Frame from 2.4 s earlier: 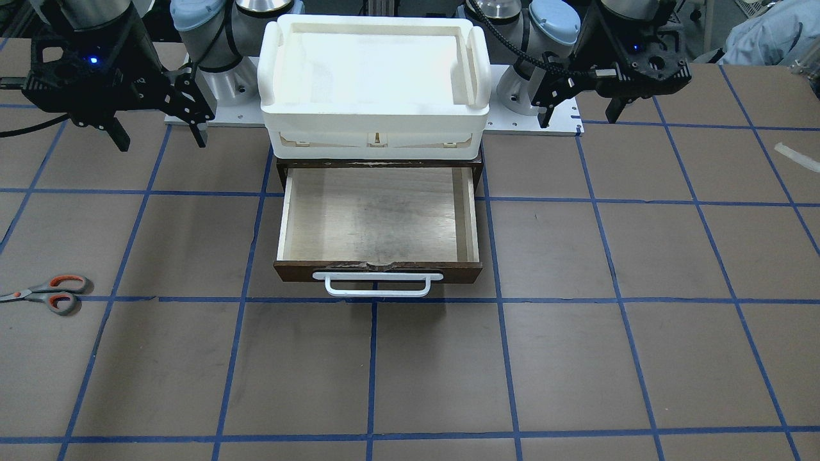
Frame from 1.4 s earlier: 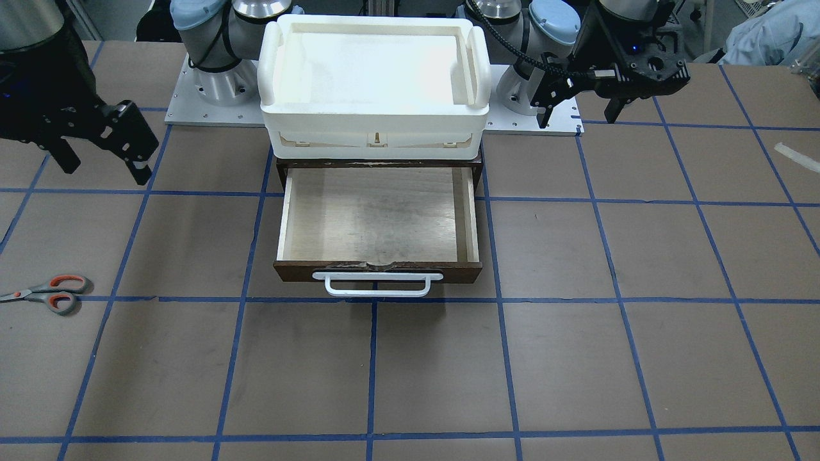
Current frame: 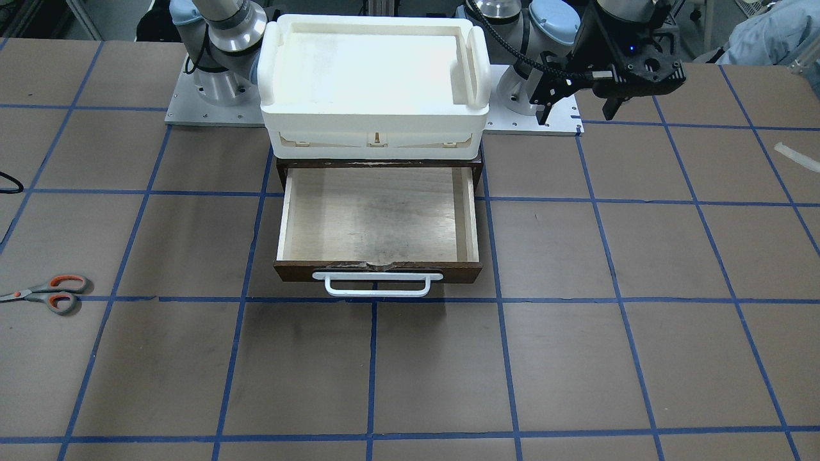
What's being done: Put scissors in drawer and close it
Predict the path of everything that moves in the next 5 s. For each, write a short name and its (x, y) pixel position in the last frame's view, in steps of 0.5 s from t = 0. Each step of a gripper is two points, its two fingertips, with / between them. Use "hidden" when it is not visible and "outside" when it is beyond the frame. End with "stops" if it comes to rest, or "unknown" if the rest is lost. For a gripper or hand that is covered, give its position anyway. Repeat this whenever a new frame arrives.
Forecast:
robot's right gripper: outside (6, 306)/(23, 261) (31, 312)/(45, 268) (33, 309)/(49, 265) (43, 304)/(52, 265) (43, 295)/(47, 278) (35, 289)/(36, 284) (29, 287)/(29, 285) (23, 297)/(25, 272) (20, 314)/(25, 269) (26, 321)/(37, 278)

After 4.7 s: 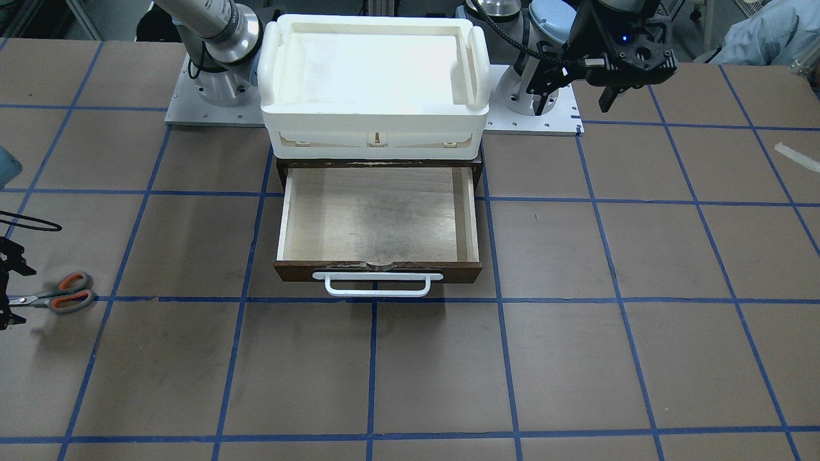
orange and grey scissors: (45, 297) (45, 297) (46, 298) (45, 296) (44, 292) (42, 288) (118, 270) (213, 248) (308, 226) (346, 234) (371, 240)
robot's right gripper: (21, 321)/(31, 276) (30, 319)/(40, 279) (41, 315)/(48, 289) (43, 311)/(47, 294) (39, 310)/(44, 294) (32, 303)/(37, 286) (77, 292)/(81, 274) (193, 259)/(192, 242) (308, 232)/(304, 217) (361, 253)/(358, 237) (365, 247)/(365, 231)

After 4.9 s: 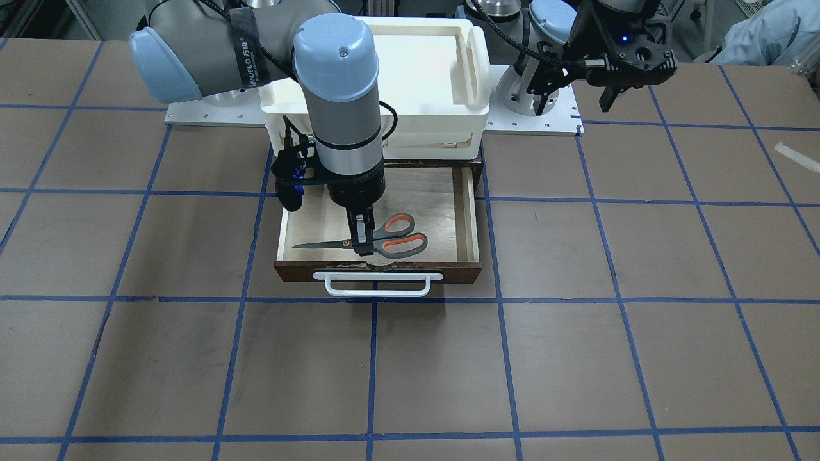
orange and grey scissors: (370, 242) (372, 233) (374, 224) (376, 220) (378, 218) (378, 221) stops
robot's left gripper: (600, 104)/(539, 108) (600, 104)/(539, 108) (600, 104)/(539, 108) (600, 103)/(539, 108) (600, 104)/(539, 108) (600, 104)/(539, 108) (601, 104)/(539, 108) (599, 105)/(538, 110) (598, 126)/(537, 131) (545, 185)/(484, 191) (462, 264)/(404, 273)
robot's right gripper: (367, 251)/(365, 235) (366, 236)/(366, 220) (370, 230)/(370, 214) (374, 227)/(374, 211) (374, 226)/(374, 210) (375, 233)/(375, 217) (379, 235)/(379, 206) (366, 237)/(365, 191) (304, 234)/(291, 187) (207, 210)/(178, 169) (202, 178)/(147, 154)

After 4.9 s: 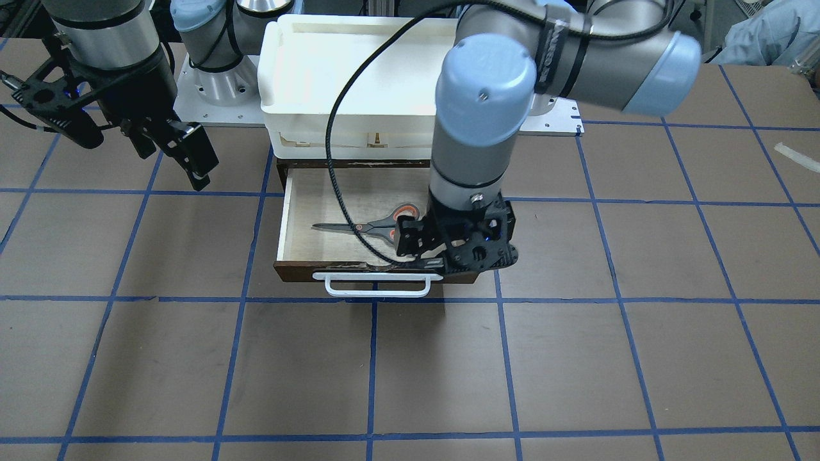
orange and grey scissors: (379, 227) (379, 227) (379, 227) (379, 210) (379, 188) (381, 172) hidden hidden hidden hidden hidden
wooden drawer with white handle: (378, 227) (378, 227) (378, 227) (380, 211) (383, 191) (383, 181) stops
robot's left gripper: (479, 248)/(420, 258) (423, 304)/(369, 312) (413, 304)/(362, 311) (416, 276)/(366, 284) (421, 240)/(371, 248) (426, 222)/(377, 231) (420, 242)/(370, 250) (418, 224)/(368, 232) (425, 197)/(377, 205) (424, 195)/(376, 204) (423, 233)/(370, 239)
robot's right gripper: (201, 186)/(152, 157) (197, 160)/(128, 150) (190, 139)/(115, 133) (191, 137)/(117, 132) (186, 133)/(111, 127) (186, 128)/(111, 122) (189, 122)/(114, 116) (189, 70)/(112, 65) (210, 66)/(139, 65) (192, 115)/(116, 115) (187, 109)/(109, 108)

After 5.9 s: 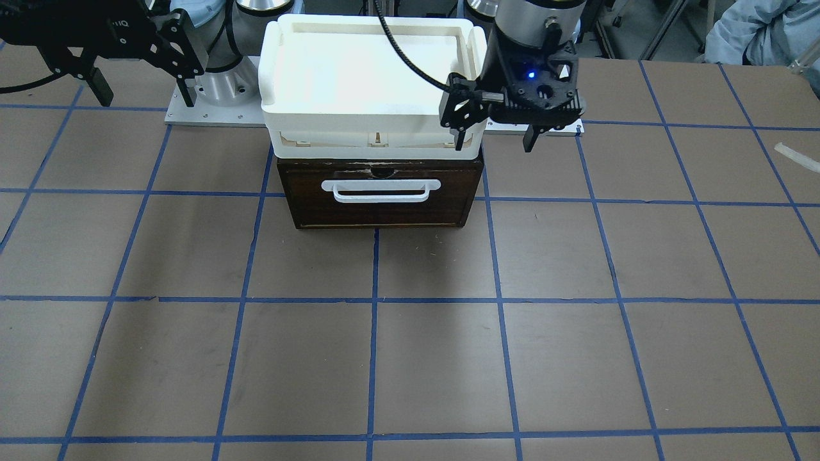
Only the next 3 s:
robot's left gripper: (521, 146)/(457, 146) (557, 125)/(496, 124) (573, 131)/(510, 131) (575, 120)/(511, 120) stops

